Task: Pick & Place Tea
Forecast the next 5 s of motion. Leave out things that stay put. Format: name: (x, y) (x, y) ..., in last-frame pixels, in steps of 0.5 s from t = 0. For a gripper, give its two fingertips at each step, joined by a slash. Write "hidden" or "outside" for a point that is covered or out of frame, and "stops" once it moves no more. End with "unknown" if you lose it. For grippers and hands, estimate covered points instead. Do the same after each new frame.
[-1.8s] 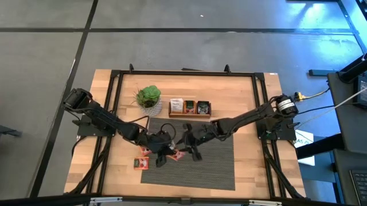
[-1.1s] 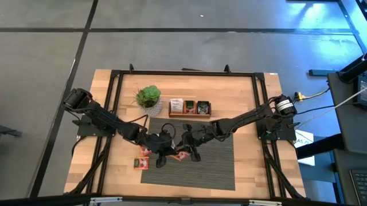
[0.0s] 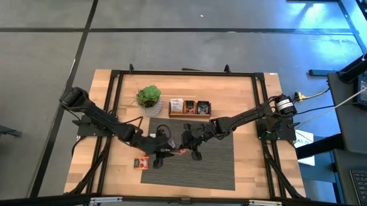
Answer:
orange tea packet: (181, 151) (183, 138) (183, 128) (191, 106) (189, 106) (189, 106) (189, 106) (189, 107) (189, 107) (189, 107) hidden
robot's left gripper: (175, 150)/(175, 155) (169, 146)/(169, 151) (169, 147)/(169, 152) (169, 146)/(170, 151) (169, 145)/(170, 150) (169, 145)/(170, 151) (169, 150)/(169, 155) stops
robot's right gripper: (179, 149)/(179, 149) (185, 133)/(185, 133) (185, 124)/(185, 124) (192, 105)/(192, 104) (190, 104)/(190, 104) (191, 105)/(191, 103) (188, 104)/(190, 99) (186, 104)/(187, 99) (189, 100)/(190, 95) (191, 103)/(192, 98) (186, 102)/(187, 97)

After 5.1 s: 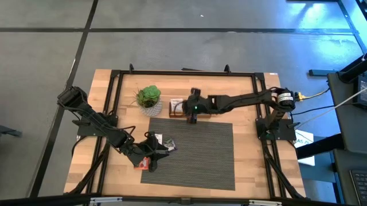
dark purple tea packet: (170, 144) (170, 144) (170, 144) (170, 144) (171, 145) (171, 146) (172, 146) (172, 145) (183, 132) (200, 111) (204, 107)
robot's right gripper: (183, 107)/(184, 102) (180, 137)/(179, 131) (178, 137)/(178, 131) (174, 139)/(173, 133) (172, 142)/(173, 136) (173, 145)/(174, 140) (173, 145)/(173, 142) (173, 145)/(173, 144) (181, 134)/(181, 134) (207, 112)/(207, 112) (206, 107)/(206, 106)

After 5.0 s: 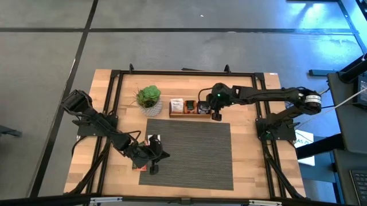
robot's left gripper: (170, 156)/(170, 156) (170, 157)/(170, 157) (169, 159)/(169, 159) (160, 158)/(160, 158) (155, 151)/(155, 151) stops
robot's right gripper: (206, 107)/(206, 106) (204, 108)/(204, 108) (204, 106)/(204, 102) (190, 117)/(189, 112) (176, 130)/(175, 126) (164, 135)/(164, 131) (156, 138)/(157, 134) (156, 138)/(157, 134) (157, 142)/(158, 138) (155, 148)/(155, 144) (153, 149)/(152, 145)

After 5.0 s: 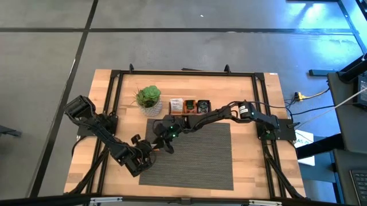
white tea packet: (154, 145) (154, 145) (154, 144) (161, 136) (172, 120) (176, 106) stops
robot's left gripper: (152, 150)/(152, 151) (152, 150)/(152, 151) (152, 152)/(152, 152) (154, 157)/(154, 157) (155, 161)/(155, 161) stops
robot's right gripper: (153, 149)/(152, 145) (155, 148)/(154, 146) (155, 146)/(155, 145) (161, 138)/(160, 138) (179, 114)/(179, 114) (179, 105)/(179, 105) (179, 108)/(179, 108) (180, 107)/(181, 104) (184, 105)/(185, 101) (199, 95)/(200, 91) (205, 97)/(206, 93)

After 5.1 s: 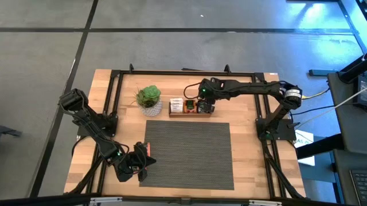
robot's right gripper: (206, 98)/(207, 94) (204, 99)/(205, 95) (208, 99)/(208, 95) (203, 98)/(204, 94) (204, 104)/(205, 101) (207, 105)/(207, 100) (206, 107)/(207, 101) (205, 106)/(205, 102) (204, 108)/(204, 104) (204, 110)/(204, 106) (206, 110)/(206, 106)

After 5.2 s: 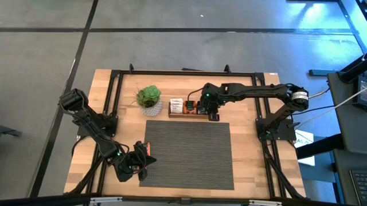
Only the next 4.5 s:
robot's right gripper: (206, 111)/(206, 107) (204, 111)/(204, 108) (204, 109)/(204, 108) (207, 102)/(207, 102) (208, 104)/(208, 104) (208, 104)/(208, 104) (207, 106)/(207, 105) (204, 103)/(204, 101) (207, 104)/(207, 102) (204, 107)/(205, 102)

